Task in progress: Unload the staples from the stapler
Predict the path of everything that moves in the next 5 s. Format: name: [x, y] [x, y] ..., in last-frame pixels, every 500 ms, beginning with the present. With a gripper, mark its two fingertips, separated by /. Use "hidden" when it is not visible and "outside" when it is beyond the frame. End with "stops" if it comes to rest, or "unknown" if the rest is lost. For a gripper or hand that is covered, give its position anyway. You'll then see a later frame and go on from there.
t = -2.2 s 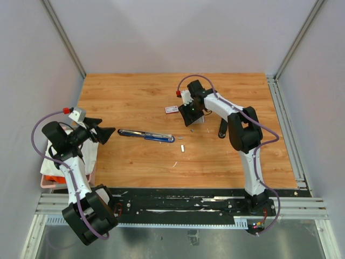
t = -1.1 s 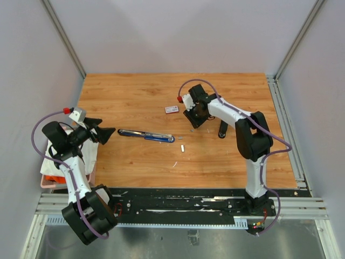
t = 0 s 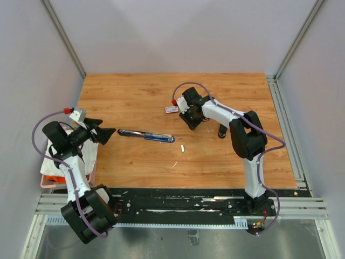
small staple piece: [192, 131] [192, 130] [193, 130] [193, 130] [195, 124] [197, 114] hidden hidden hidden hidden hidden
robot's right gripper: [191, 129]/[193, 127] [191, 129]/[193, 127] [192, 128]/[194, 126] [193, 128]/[193, 127] [195, 120]/[195, 120] [197, 113]/[197, 113] [197, 118]/[197, 118] [196, 119]/[196, 119] stops

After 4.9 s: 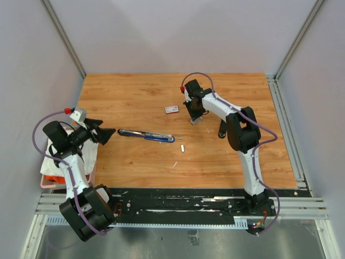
robot's right gripper: [194, 119]/[194, 119] [192, 120]/[192, 120] [191, 120]/[192, 120] [192, 114]/[194, 112] [182, 129]/[184, 127] [180, 134]/[181, 132] [178, 136]/[179, 134] [179, 137]/[180, 136] [179, 136]/[179, 135] [188, 118]/[188, 118] [193, 119]/[193, 118]

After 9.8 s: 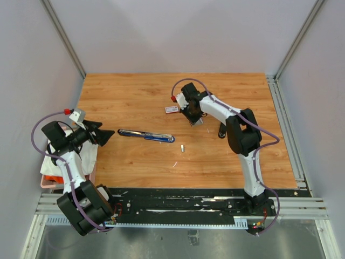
robot's right gripper: [193, 123]/[193, 123] [197, 120]/[197, 120] [196, 120]/[196, 120] [194, 122]/[195, 121] [193, 123]/[199, 119] [193, 124]/[198, 119] [191, 125]/[197, 120] [191, 126]/[197, 121] [190, 126]/[196, 122] [189, 127]/[196, 123] [189, 126]/[198, 121]

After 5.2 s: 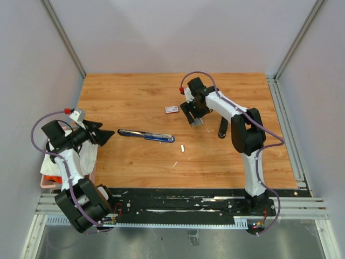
robot's left gripper: [103, 124]/[114, 131] [102, 124]/[114, 131] [102, 124]/[114, 131] [103, 124]/[114, 131] [103, 124]/[114, 132] [103, 125]/[114, 132] [103, 125]/[114, 132] [102, 124]/[114, 132] [111, 114]/[124, 127] [132, 108]/[143, 124] [143, 112]/[152, 129]
robot's right gripper: [190, 123]/[200, 117] [191, 126]/[200, 120] [191, 126]/[199, 121] [191, 125]/[197, 121] [191, 124]/[196, 121] [191, 125]/[197, 120] [190, 118]/[196, 113] [194, 126]/[205, 115] [215, 122]/[229, 112] [224, 125]/[239, 116] [222, 123]/[238, 117]

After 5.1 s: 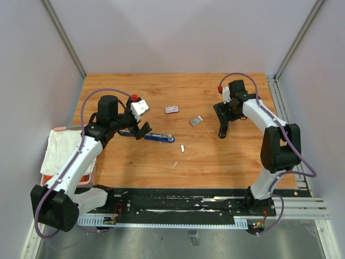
black stapler: [224, 125] [227, 125] [232, 125] stops
robot's left gripper: [143, 112]/[152, 129] [149, 113]/[157, 130] [155, 113]/[163, 131] [145, 114]/[155, 130] [113, 113]/[129, 125] stops
robot's right gripper: [222, 124]/[237, 118] [223, 129]/[237, 122] [236, 132]/[248, 126] [213, 132]/[224, 120] [185, 148]/[194, 136] [178, 149]/[187, 140] [178, 151]/[186, 145] [180, 150]/[184, 146] [182, 149]/[184, 147] [183, 146]/[185, 144] [183, 146]/[185, 143]

